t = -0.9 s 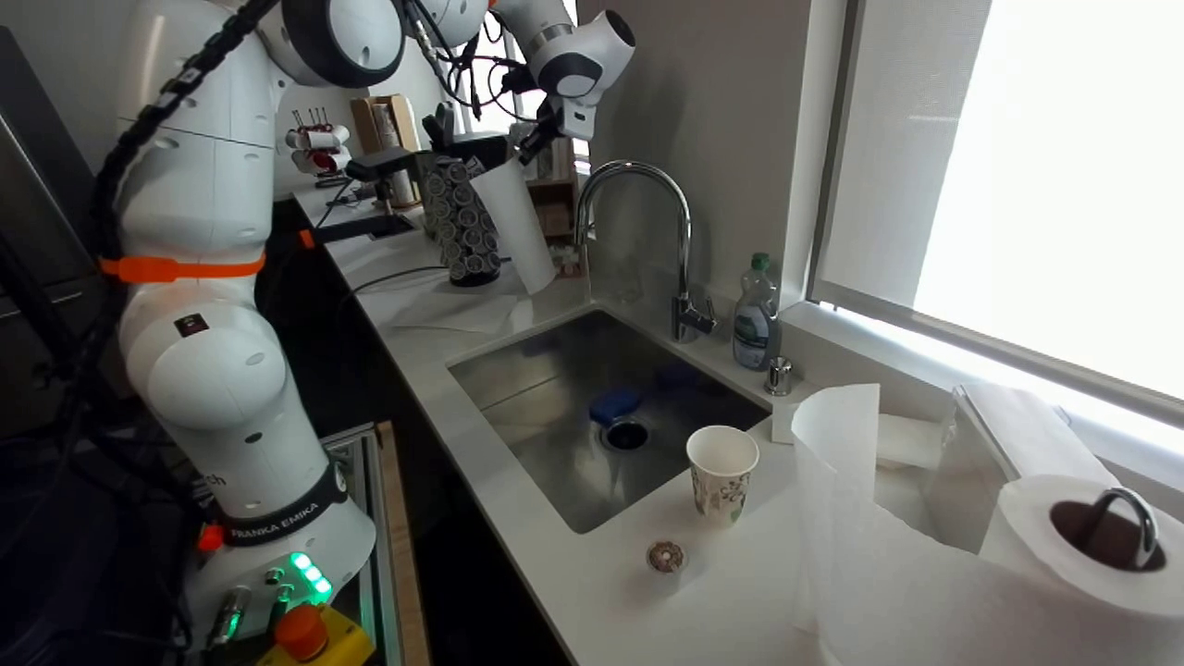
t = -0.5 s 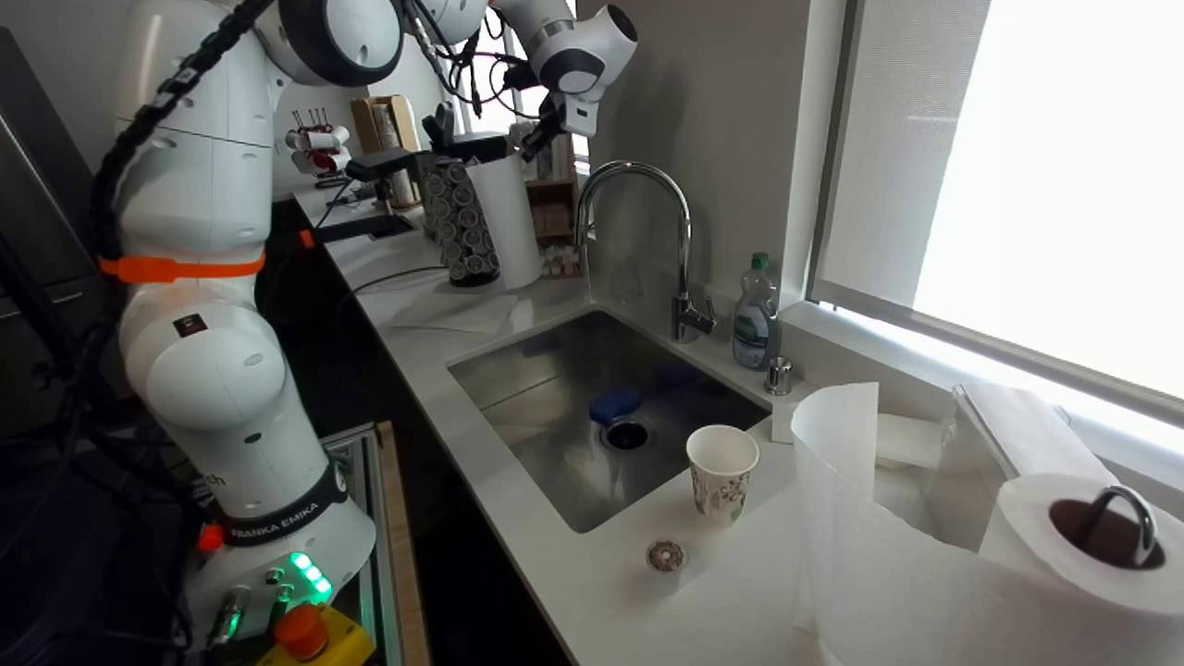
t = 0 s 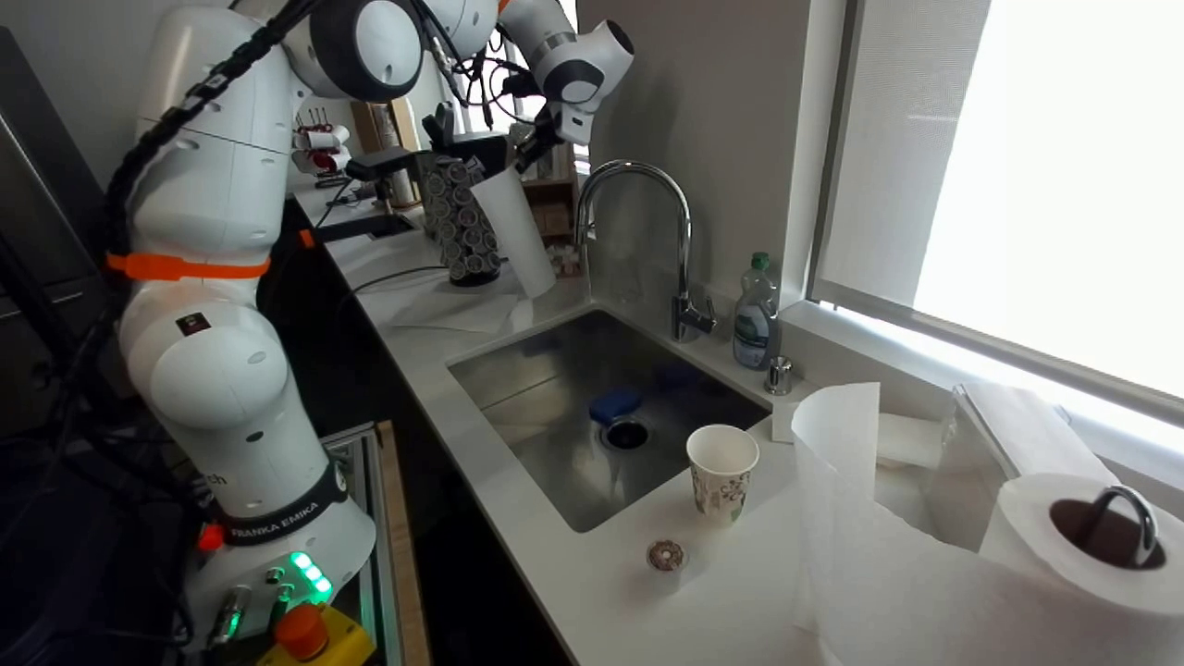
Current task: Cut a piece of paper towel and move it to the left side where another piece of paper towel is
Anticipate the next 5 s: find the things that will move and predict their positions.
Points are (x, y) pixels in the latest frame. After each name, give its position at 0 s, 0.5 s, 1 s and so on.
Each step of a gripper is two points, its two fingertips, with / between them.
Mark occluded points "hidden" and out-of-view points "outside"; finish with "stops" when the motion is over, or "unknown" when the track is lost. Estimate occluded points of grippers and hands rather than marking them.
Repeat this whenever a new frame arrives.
white paper towel sheet: (516, 231) (504, 249) (499, 253) (494, 257) (495, 259) (491, 263) (478, 270) (460, 301) stops
gripper: (520, 173)/(520, 173) (509, 194)/(510, 194) (498, 201)/(498, 201) (498, 203)/(498, 203) (493, 213)/(493, 213) (484, 216)/(484, 216) (476, 208)/(488, 207) (473, 180)/(497, 182) (462, 141)/(489, 151) (445, 104)/(477, 126) (428, 77)/(468, 103)

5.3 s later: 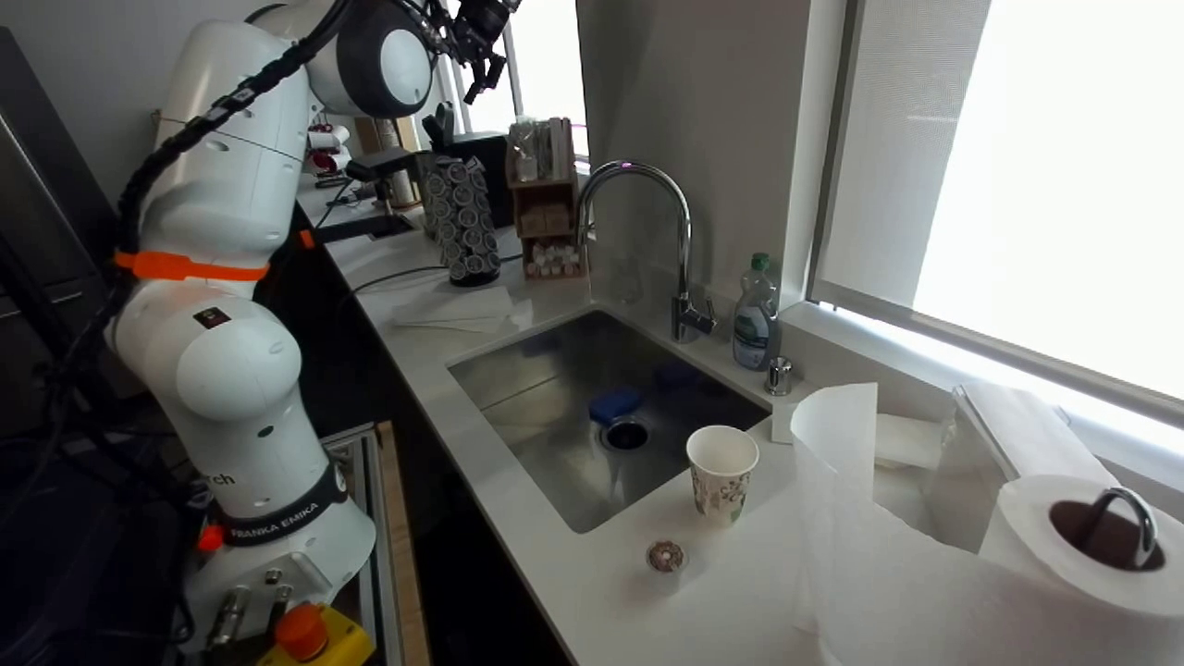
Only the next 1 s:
gripper: (429, 78)/(468, 103) (452, 96)/(487, 118) (483, 44)/(518, 67)

